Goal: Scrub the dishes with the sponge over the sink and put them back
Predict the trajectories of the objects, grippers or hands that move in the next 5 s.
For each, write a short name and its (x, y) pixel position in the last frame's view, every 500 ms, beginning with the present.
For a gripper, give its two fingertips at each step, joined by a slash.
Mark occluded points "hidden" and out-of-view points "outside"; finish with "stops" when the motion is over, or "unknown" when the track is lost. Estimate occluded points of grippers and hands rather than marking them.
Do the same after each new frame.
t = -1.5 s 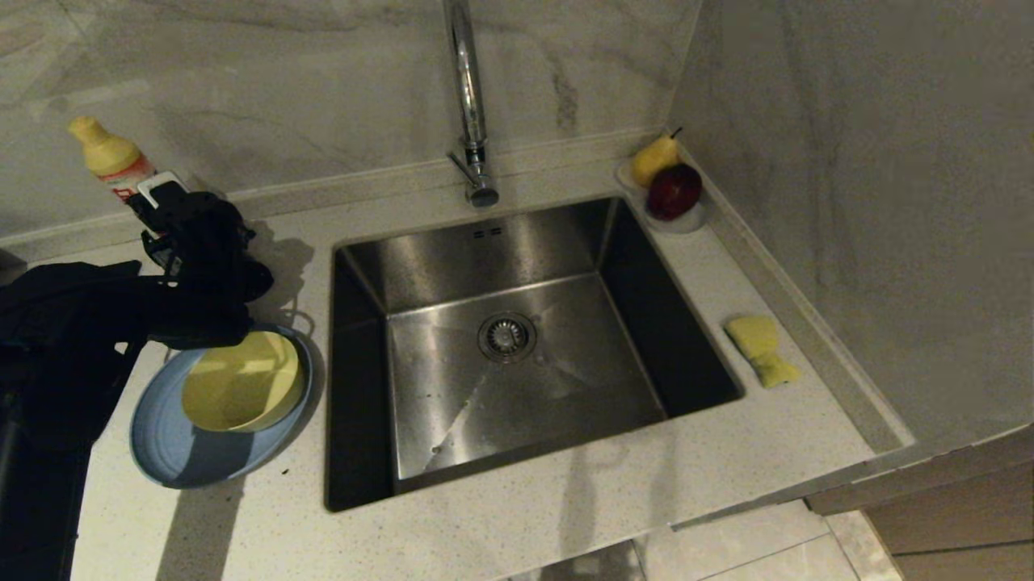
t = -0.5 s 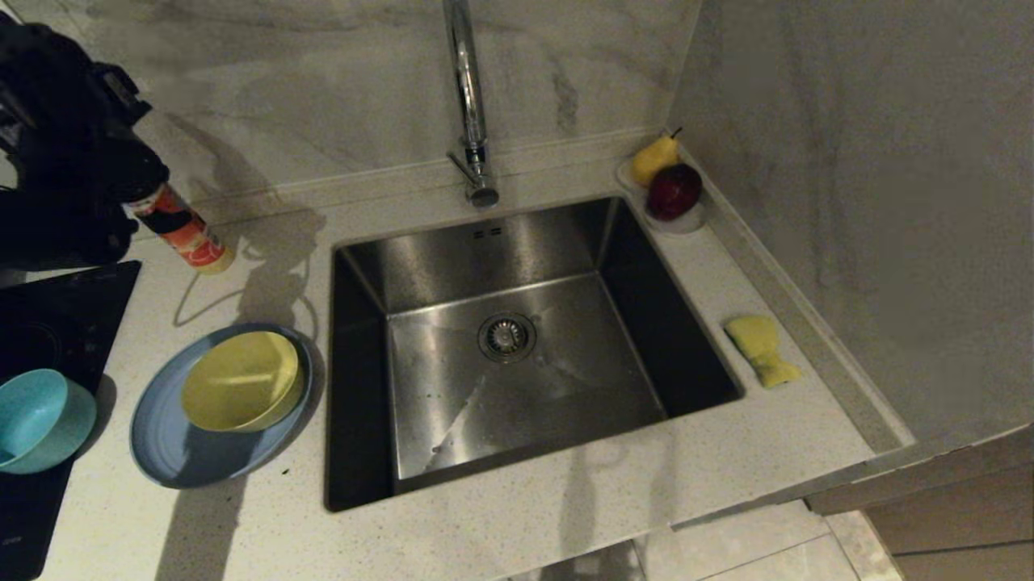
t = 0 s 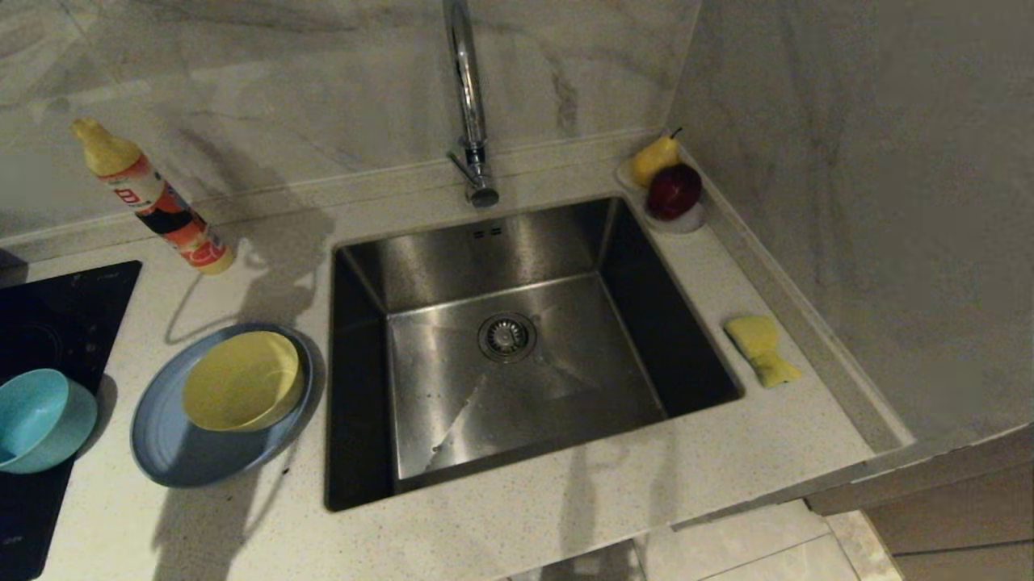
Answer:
robot's left gripper: outside outside (41, 381)/(43, 381) (173, 237)/(174, 237) (328, 141)/(329, 140) (402, 133)/(402, 133) (425, 140)/(425, 140) (442, 158)/(442, 158) (446, 170)/(446, 170) (438, 150)/(439, 150) (434, 147)/(434, 147)

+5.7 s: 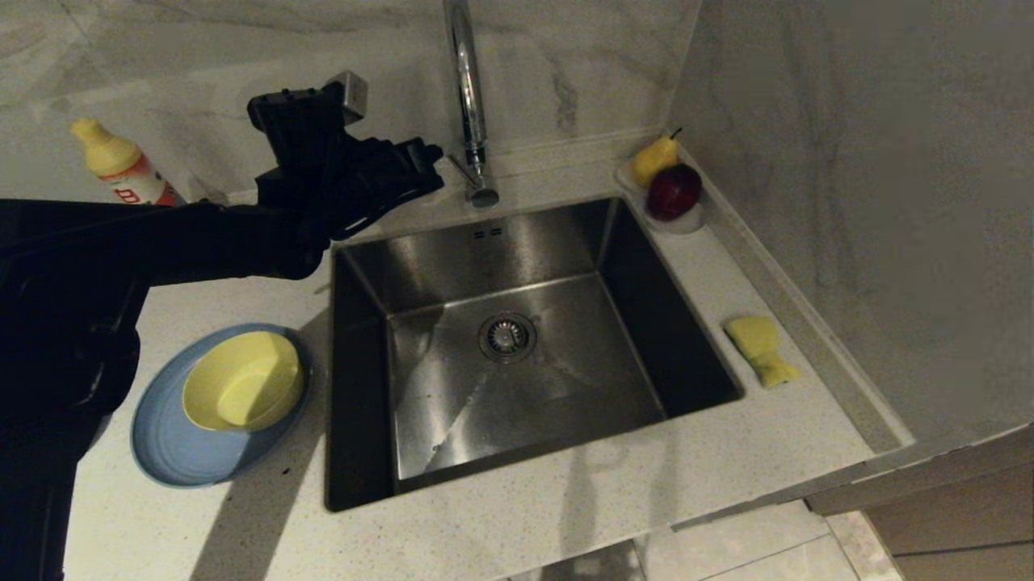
robot's left gripper: (435, 150)/(436, 149) (440, 153)/(441, 153) (450, 168)/(450, 168) (449, 163)/(449, 163) (442, 149)/(443, 149) (436, 150)/(437, 150) (442, 165)/(442, 165) (449, 176)/(450, 176) (454, 167)/(455, 167) (451, 149)/(451, 149) (454, 158)/(454, 158)

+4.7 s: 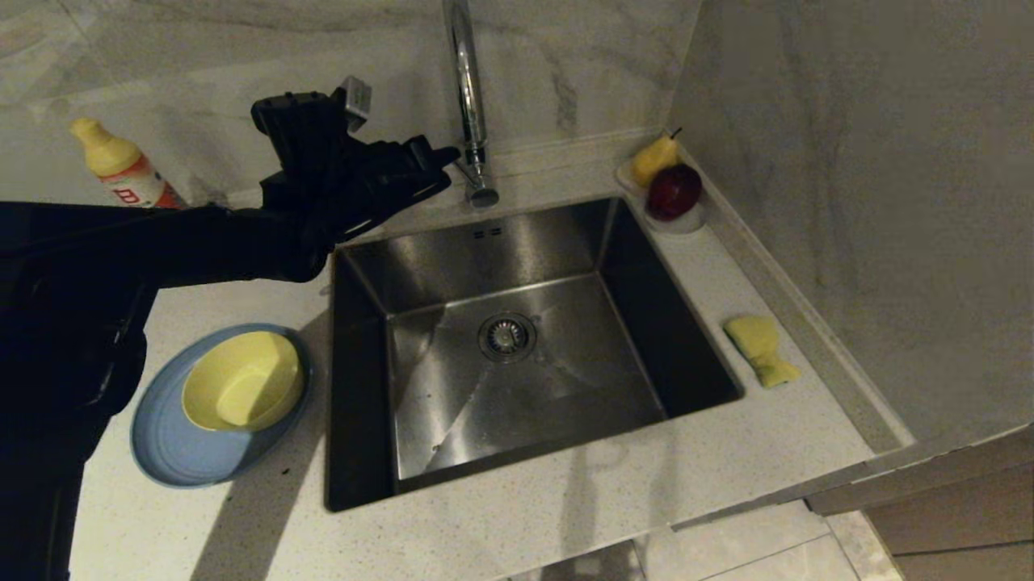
robot's left gripper: (452, 152)/(453, 151) (456, 165)/(456, 165) (459, 189)/(460, 188) (436, 190)/(437, 190) (415, 161)/(444, 154) (421, 169)/(468, 161) (424, 184)/(476, 175) (414, 191)/(470, 186) (401, 192)/(457, 187) (401, 172)/(459, 158) (397, 187)/(463, 172)

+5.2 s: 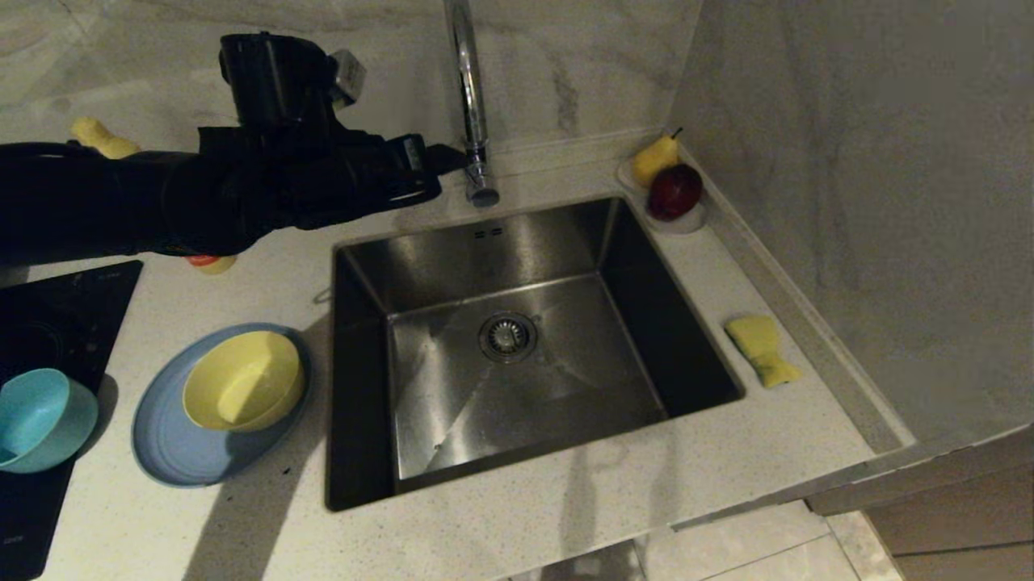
chrome faucet lever: (460, 166) (460, 165) (448, 149) stops
robot's left gripper: (399, 175)/(466, 159) (398, 162)/(467, 144) (398, 159)/(466, 140) (396, 134)/(465, 110) (399, 136)/(465, 114) (412, 158)/(476, 141) (401, 166)/(464, 150) (387, 171)/(449, 154) (368, 152)/(435, 133) (357, 141)/(427, 116) (350, 126)/(421, 97)

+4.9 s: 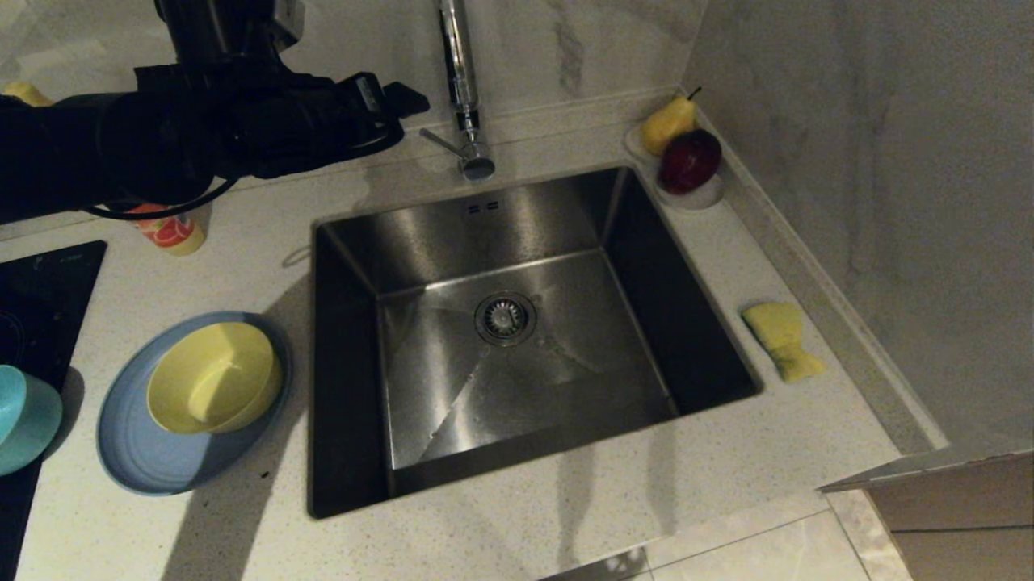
robot's left gripper: (351, 131)/(422, 102) (363, 123)/(409, 103) (396, 108)/(397, 107) (419, 111)/(420, 111) (416, 128)/(416, 128) (416, 126)/(417, 126) (408, 110)/(409, 110) (410, 110)/(411, 109) (413, 116)/(414, 115) (421, 119)/(421, 119) (428, 127)/(428, 127)

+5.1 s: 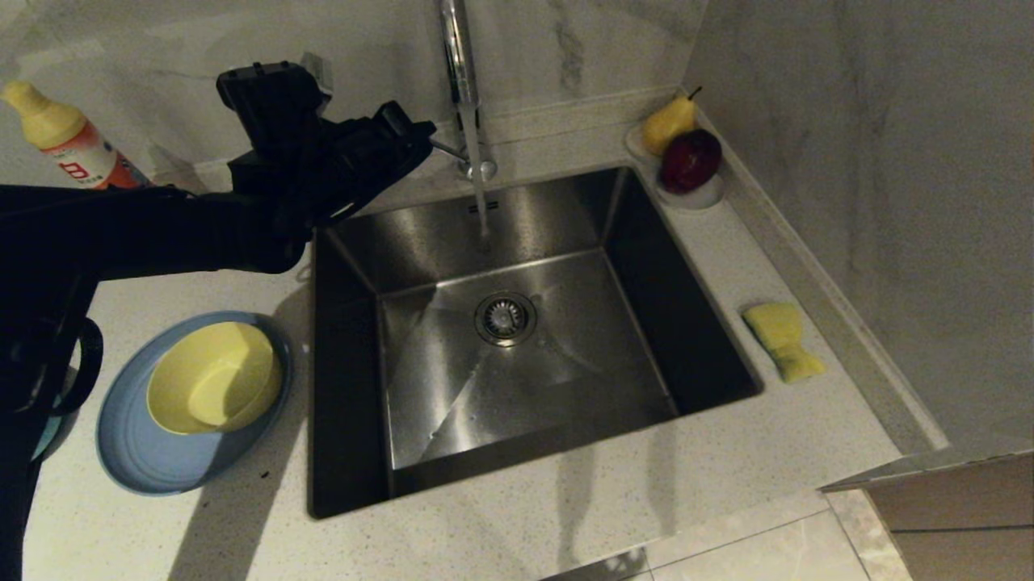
robot's left gripper: (428, 127)/(428, 127) (433, 136)/(434, 136) (412, 116)/(413, 115) (349, 69)/(350, 69) (184, 42)/(186, 41) outside outside outside outside outside outside

